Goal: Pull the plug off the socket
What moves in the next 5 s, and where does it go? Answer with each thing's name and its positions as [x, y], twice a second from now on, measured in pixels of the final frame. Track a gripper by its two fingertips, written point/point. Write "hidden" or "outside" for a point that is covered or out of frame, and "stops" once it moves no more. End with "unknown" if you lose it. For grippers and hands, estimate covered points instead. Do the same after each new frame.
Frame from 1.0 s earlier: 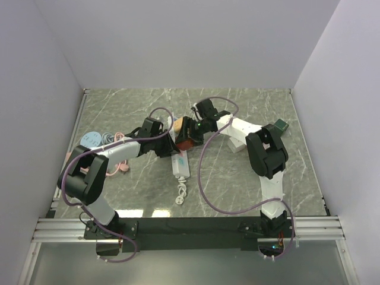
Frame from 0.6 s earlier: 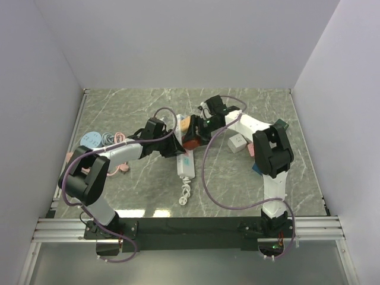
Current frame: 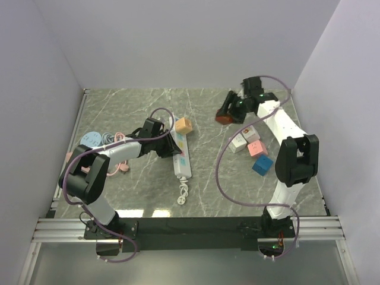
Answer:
red-brown cube plug: [224, 116] [255, 121] [262, 129] [262, 129] hidden hidden hidden hidden hidden hidden [267, 134]
light orange cube plug: [183, 125] [183, 125] [183, 125] [183, 125] [184, 126] [185, 129] [185, 132] [189, 133] [209, 127] [236, 123] [252, 121]
white power strip: [180, 147] [180, 147] [180, 147] [180, 147] [180, 148] [181, 151] [181, 154] [183, 155] [182, 154] [169, 145] [150, 139]
robot's left gripper: [176, 154]/[180, 152] [176, 154]/[180, 152] [176, 154]/[180, 152] [176, 154]/[181, 152] [176, 154]/[181, 152] [176, 154]/[181, 152] [172, 151]/[184, 146] [179, 148]/[183, 146] [179, 148]/[183, 146] [174, 149]/[179, 146] [136, 129]/[140, 126]
robot's right gripper: [218, 115]/[228, 121] [257, 123]/[266, 131] [258, 117]/[271, 129] [198, 111]/[212, 118] [179, 125]/[191, 131] [174, 129]/[182, 132] [174, 134]/[183, 138] [176, 134]/[185, 138] [208, 115]/[215, 121] [241, 109]/[250, 117] [247, 121]/[256, 128]

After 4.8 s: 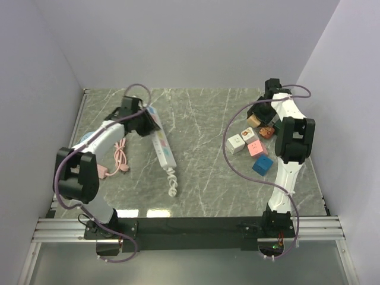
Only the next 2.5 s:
light orange cube plug: [255, 120] [246, 123] [239, 124] [236, 125] stops
white power strip: [160, 139] [130, 140] [111, 141] stops
robot's left gripper: [154, 131]/[159, 128] [105, 131]/[109, 126] [97, 136]/[109, 121] [110, 118]/[123, 107] [134, 112]/[145, 106] [143, 108]/[153, 104]
robot's right gripper: [248, 119]/[257, 126] [245, 120]/[258, 130] [247, 102]/[262, 113] [240, 110]/[255, 119] [249, 130]/[265, 137] [255, 134]/[272, 141]

